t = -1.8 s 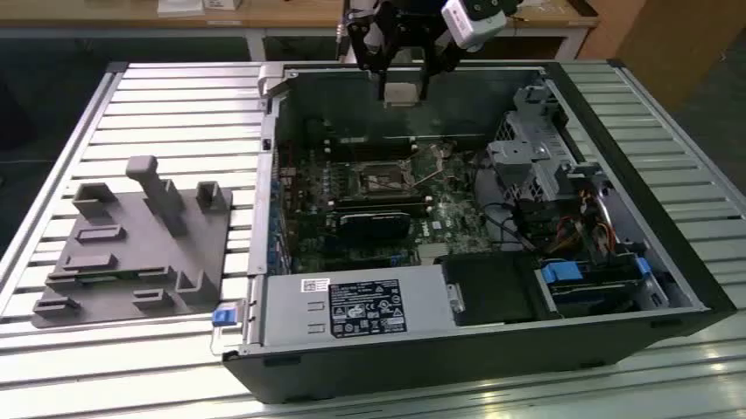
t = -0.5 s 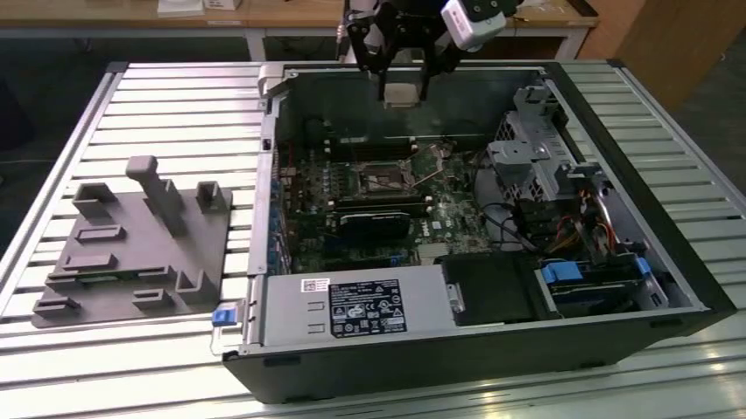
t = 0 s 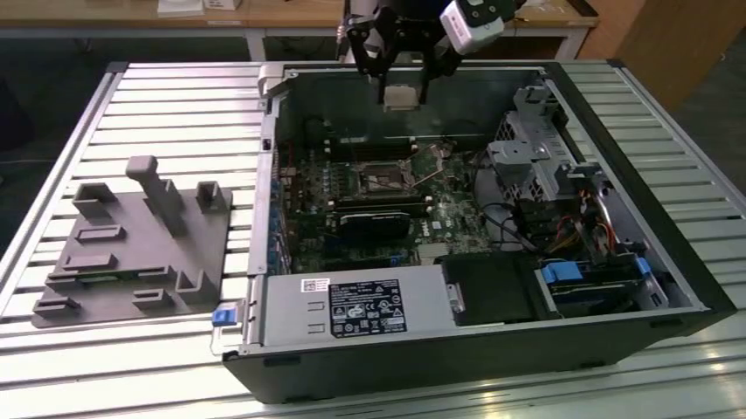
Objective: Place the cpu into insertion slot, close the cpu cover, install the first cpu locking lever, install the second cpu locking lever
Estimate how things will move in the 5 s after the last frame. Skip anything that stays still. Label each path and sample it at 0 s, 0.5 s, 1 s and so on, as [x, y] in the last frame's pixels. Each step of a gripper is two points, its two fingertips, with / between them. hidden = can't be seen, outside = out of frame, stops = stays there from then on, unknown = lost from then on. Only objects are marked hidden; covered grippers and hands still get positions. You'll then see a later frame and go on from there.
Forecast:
silver CPU chip: [401, 98] [399, 104] [398, 110] [397, 115] [397, 120] [396, 126] [395, 131] [394, 135] [394, 138] stops
gripper: [416, 109]/[383, 109] [415, 114]/[383, 114] [414, 119]/[382, 120] [413, 125]/[381, 125] [412, 129]/[380, 129] [410, 133]/[380, 134] [409, 137]/[379, 138] [408, 141]/[378, 141] [407, 144]/[377, 145] stops

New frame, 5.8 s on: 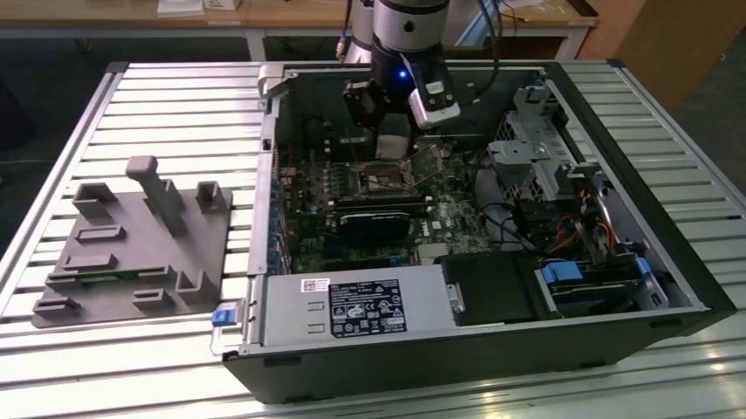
gripper: [407, 154]/[378, 151] [407, 156]/[379, 151] [408, 158]/[380, 151] [408, 159]/[381, 151] [409, 161]/[383, 150] [409, 162]/[384, 150] [409, 164]/[385, 150] stops

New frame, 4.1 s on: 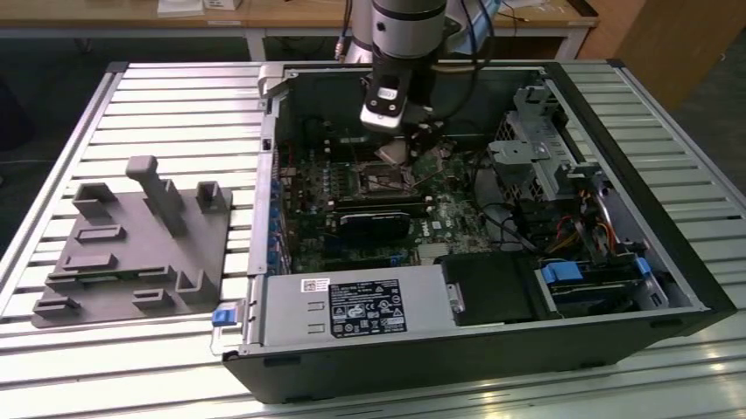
gripper: [409, 167]/[389, 150] [408, 168]/[390, 151] [408, 170]/[392, 151] [407, 171]/[393, 152] [406, 172]/[395, 152] [405, 174]/[396, 153] [404, 175]/[398, 154] [403, 176]/[398, 155] [401, 177]/[396, 156] [399, 179]/[394, 158] [398, 183]/[393, 162]

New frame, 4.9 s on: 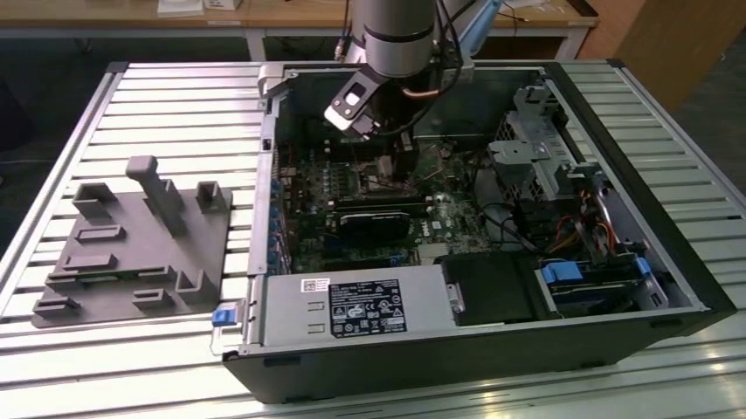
gripper: [399, 182]/[393, 161] [397, 185]/[392, 164] [395, 186]/[389, 166] [393, 188]/[387, 167] [392, 189]/[387, 169] [391, 188]/[386, 168] stops

